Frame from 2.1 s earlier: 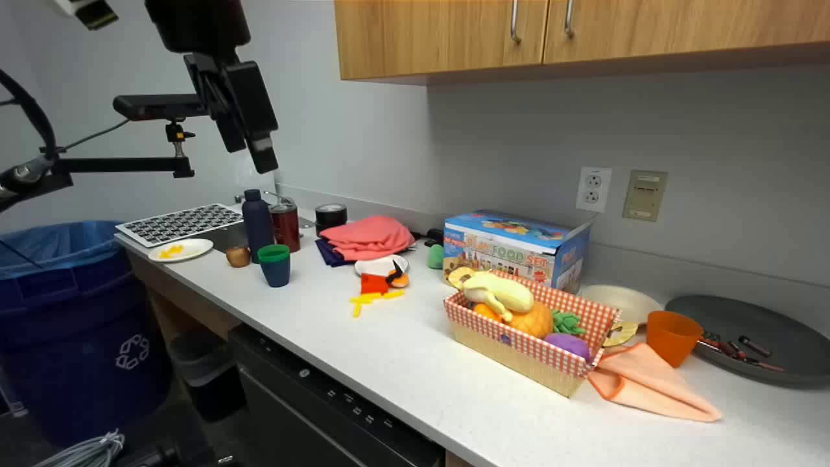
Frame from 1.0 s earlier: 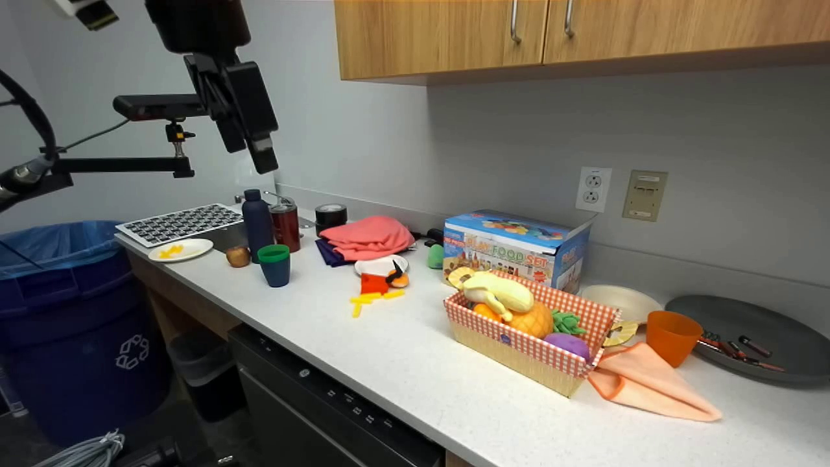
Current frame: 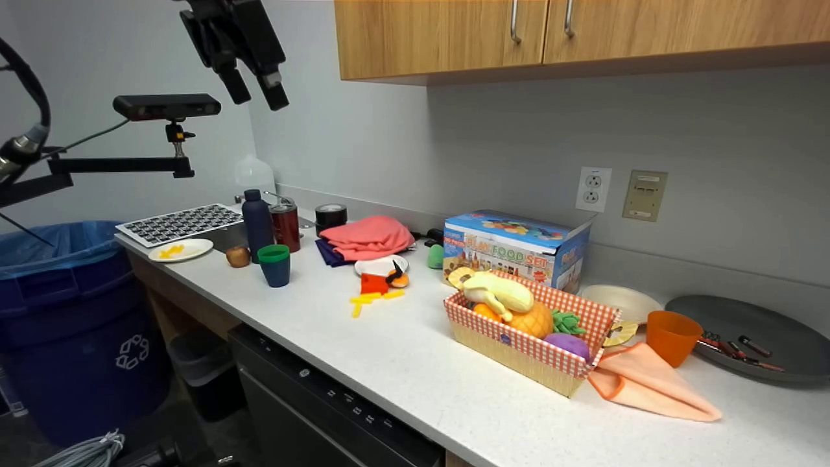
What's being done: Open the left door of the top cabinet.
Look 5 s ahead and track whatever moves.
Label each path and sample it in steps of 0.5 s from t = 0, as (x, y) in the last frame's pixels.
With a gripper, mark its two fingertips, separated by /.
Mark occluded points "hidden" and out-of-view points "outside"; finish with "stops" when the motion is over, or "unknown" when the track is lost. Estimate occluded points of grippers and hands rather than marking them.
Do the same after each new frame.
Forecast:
black robot gripper: (243, 101)/(279, 108) (255, 93)/(293, 93) (263, 87)/(303, 84) (278, 0)/(319, 12) outside outside outside outside outside outside outside

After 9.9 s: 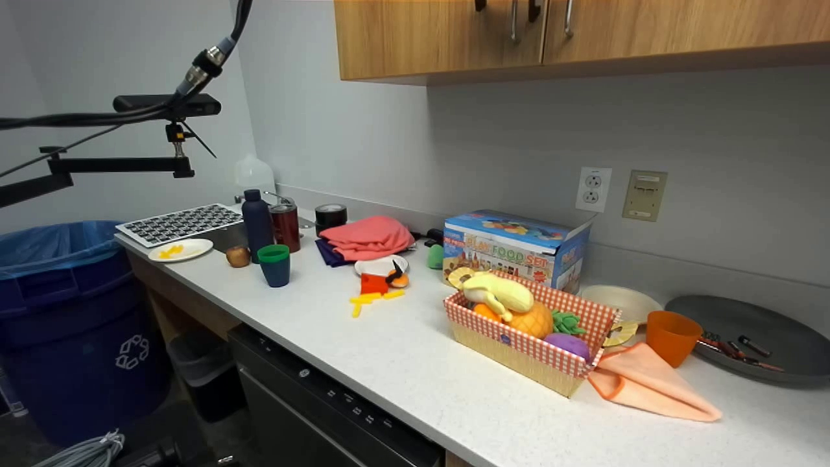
wooden cabinet door: (438, 36) (437, 36) (434, 36) (428, 35) (413, 34) (397, 34) (385, 33) stops
black robot gripper: (481, 10)/(533, 21) (468, 5)/(518, 25) (459, 0)/(511, 24) (445, 0)/(498, 22) (407, 5)/(461, 19) (369, 10)/(425, 15) (340, 16)/(396, 7) (324, 19)/(380, 3) outside outside outside

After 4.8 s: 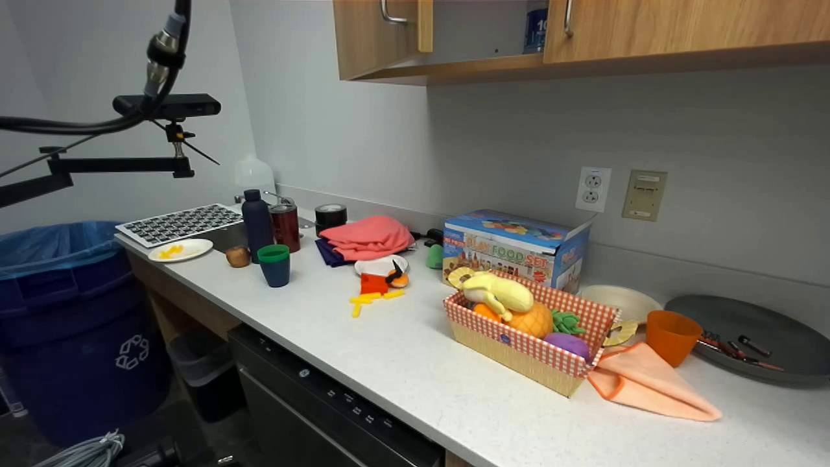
wooden cabinet door: (381, 32) (381, 32) (372, 32) (359, 32) (316, 32) (279, 32) (266, 33) (255, 34) (243, 34) (234, 35) (231, 35)

